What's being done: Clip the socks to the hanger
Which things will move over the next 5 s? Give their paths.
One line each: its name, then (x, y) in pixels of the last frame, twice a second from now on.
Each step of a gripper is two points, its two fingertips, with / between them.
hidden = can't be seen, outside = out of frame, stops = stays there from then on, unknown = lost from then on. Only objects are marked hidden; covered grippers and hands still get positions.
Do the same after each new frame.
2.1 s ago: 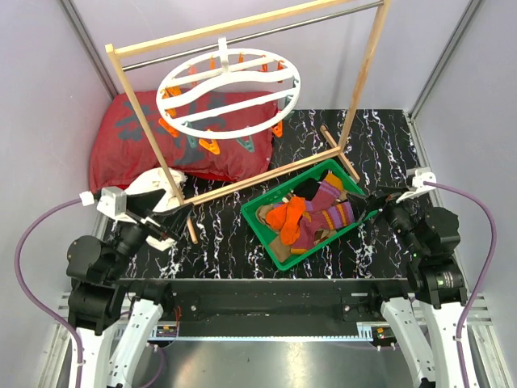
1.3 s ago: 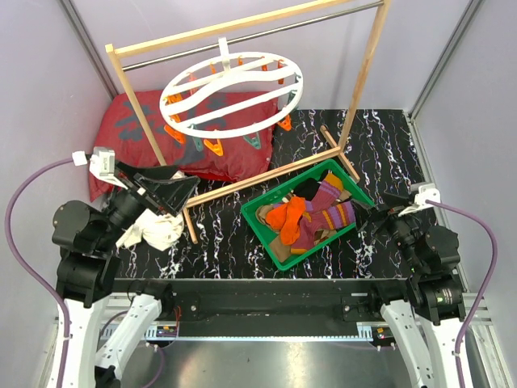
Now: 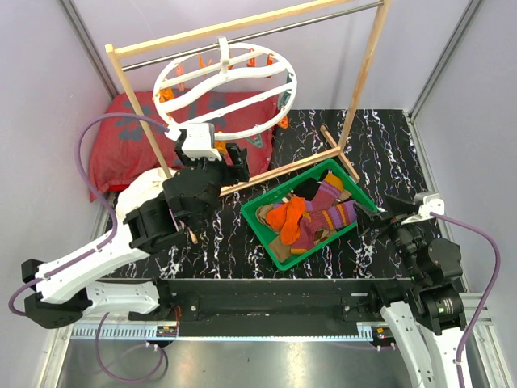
orange sock: (292, 221) (292, 221) (292, 221) (292, 221) (292, 221) (292, 221) (292, 221) (292, 221) (289, 217) (277, 204) (267, 194)
robot's left gripper: (214, 148)/(243, 148) (215, 144)/(232, 142) (222, 143)/(229, 142) (219, 148)/(226, 148) (225, 150)/(231, 151) (228, 149)/(234, 150) (228, 149)/(234, 150) (228, 149)/(234, 151) (231, 149)/(238, 151) (234, 149)/(241, 151) (238, 150)/(244, 152)
robot's right gripper: (356, 202)/(384, 195) (356, 202)/(384, 195) (353, 203)/(381, 195) (332, 205)/(354, 201) (316, 206)/(333, 207) (302, 200)/(315, 203) (295, 201)/(303, 202) (298, 210)/(302, 210) (290, 207)/(290, 207) (276, 193)/(276, 193) (267, 184)/(267, 184)

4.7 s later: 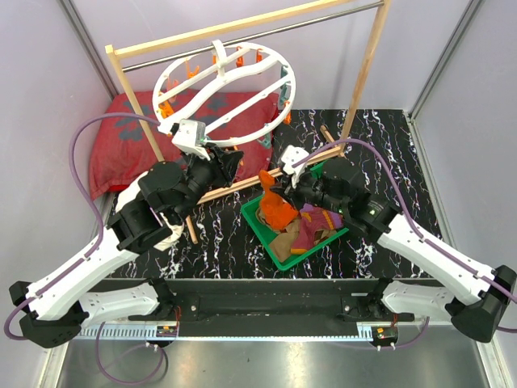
orange sock: (273, 198) (263, 192) (258, 189) (255, 189) stops
robot's right gripper: (272, 187)/(272, 187) (265, 183)/(265, 183) (258, 182)/(258, 182) stops

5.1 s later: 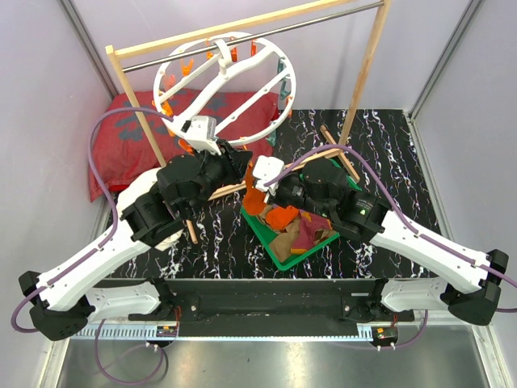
orange sock: (253, 192) (254, 192) (254, 191) (254, 186) (258, 187) (253, 181) (251, 179) (246, 171) (244, 174) (241, 175) (235, 178)
robot's left gripper: (244, 151)/(250, 152) (243, 150)/(249, 150) (244, 150)/(250, 151) (244, 151)/(250, 151) (244, 151)/(250, 152) (234, 150)/(256, 152) (220, 153)/(248, 157) (209, 160)/(234, 164) (202, 153)/(222, 155) (203, 143)/(223, 148) (203, 140)/(221, 145)
robot's right gripper: (255, 181)/(255, 181) (256, 183)/(256, 183) (254, 182)/(254, 182) (255, 176)/(255, 176) (255, 172)/(255, 172) (255, 171)/(255, 171) (252, 170)/(253, 168) (248, 185)/(262, 161) (260, 206)/(279, 179) (267, 217)/(286, 191) (269, 224)/(286, 198)

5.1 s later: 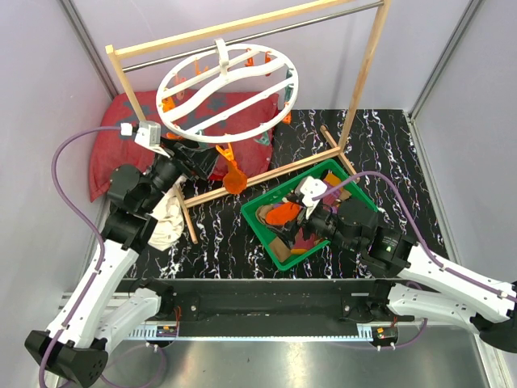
white round clip hanger: (227, 94) (228, 94) (236, 93) (247, 90) (239, 91) (241, 90) (240, 89) (244, 89) (247, 90) stops
orange sock: (234, 179) (228, 179) (234, 181) (248, 175) (259, 162) (265, 151) (281, 153) (292, 156) (292, 158) (287, 162) (281, 164)
robot's left gripper: (203, 138)/(221, 145) (208, 136)/(214, 139) (215, 140)/(218, 141) (237, 145)/(240, 146) (236, 146)/(246, 148) (227, 146)/(242, 149) (225, 143)/(242, 147) (227, 138)/(240, 141) (227, 136)/(238, 138) (226, 134)/(238, 137) (215, 139)/(235, 148)
robot's right gripper: (269, 225)/(286, 199) (269, 227)/(286, 202) (265, 229)/(282, 204) (242, 208)/(258, 187) (227, 177)/(246, 163) (232, 164)/(250, 153) (241, 157)/(259, 145) (260, 141)/(279, 132) (261, 142)/(274, 133) (264, 145)/(266, 143) (252, 151)/(253, 149)

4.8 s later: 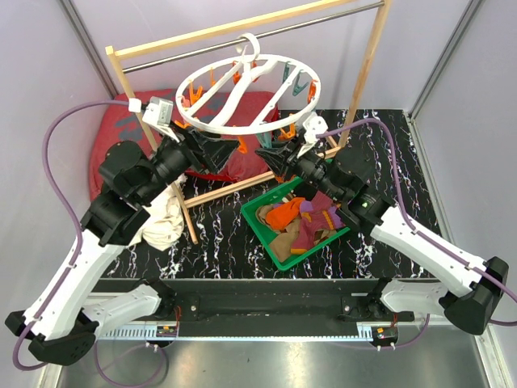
white round clip hanger: (249, 95) (247, 89) (236, 88) (252, 86) (250, 85) (243, 84) (238, 83) stops
orange sock: (284, 164) (278, 163) (279, 167) (276, 167) (274, 167) (272, 167) (272, 167) (270, 168) (267, 168) stops
robot's left gripper: (220, 134)/(238, 140) (218, 145)/(236, 155) (238, 148)/(256, 149) (247, 141)/(259, 140) (247, 140)/(257, 140) (246, 141)/(256, 140) (245, 143)/(252, 141) (244, 138)/(249, 137) stops
robot's right gripper: (258, 147)/(259, 145) (246, 157)/(247, 155) (245, 159)/(246, 157) (244, 157)/(246, 155) (243, 157)/(245, 155) (243, 157)/(245, 155) (243, 158)/(245, 156) (245, 183)/(260, 171) (272, 202)/(292, 194) (289, 204)/(310, 201) (282, 212)/(295, 207)

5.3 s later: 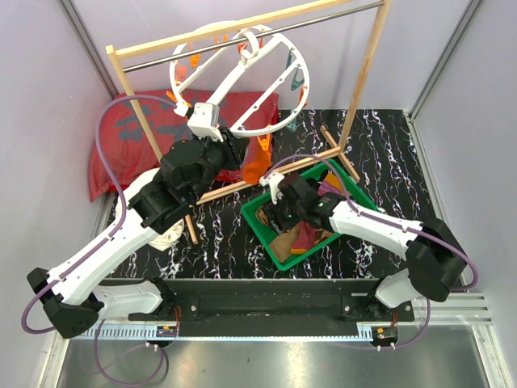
orange sock: (258, 165) (260, 164) (262, 165) (270, 168) (277, 165) stops
orange sock: hidden hidden hidden (271, 214) (264, 193) (258, 176) (258, 170) stops
robot's left gripper: (240, 137)/(246, 138) (240, 137)/(246, 138) (240, 138)/(246, 138) (241, 138)/(247, 138) (243, 139)/(250, 139) (246, 139)/(252, 139) (247, 140)/(253, 140) stops
robot's right gripper: (271, 227)/(281, 217) (271, 231)/(277, 223) (278, 219)/(278, 219) (271, 216)/(271, 216) (264, 195)/(264, 195) (259, 179)/(259, 179) (259, 170)/(259, 170) (257, 168)/(257, 168) (256, 165)/(256, 165) stops

